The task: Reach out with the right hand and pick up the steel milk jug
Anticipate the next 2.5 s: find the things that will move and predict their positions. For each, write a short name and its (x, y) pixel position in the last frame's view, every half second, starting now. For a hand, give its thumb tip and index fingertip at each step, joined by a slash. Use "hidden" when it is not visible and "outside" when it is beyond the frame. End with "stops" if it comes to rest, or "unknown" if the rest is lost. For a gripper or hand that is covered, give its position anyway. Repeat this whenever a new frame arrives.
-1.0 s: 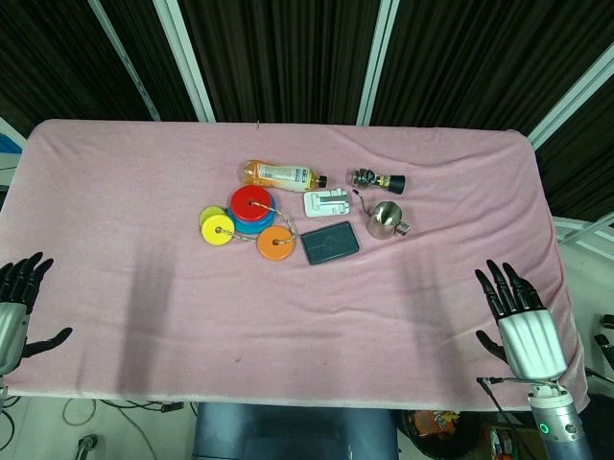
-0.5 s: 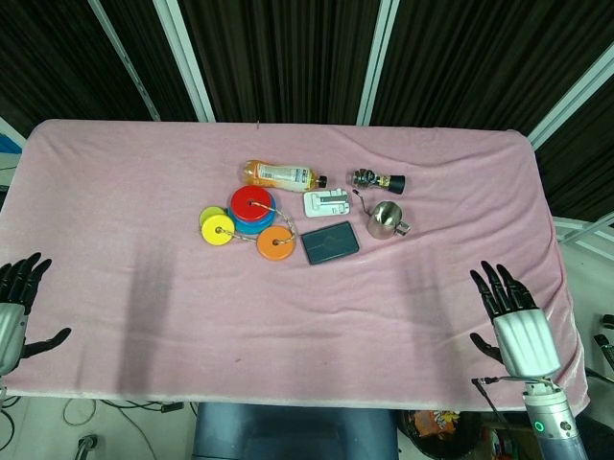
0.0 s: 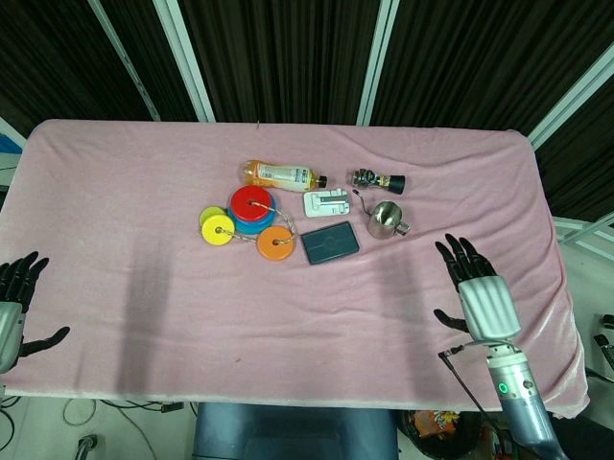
steel milk jug with thin spout: (386, 219) (386, 219) (386, 219) (386, 219) (383, 219) (374, 227)
right robot hand: (436, 311)/(436, 242) (379, 255)/(378, 188) (374, 235)/(376, 173) (377, 233)/(382, 175) (366, 226)/(374, 192) (363, 238)/(366, 208)

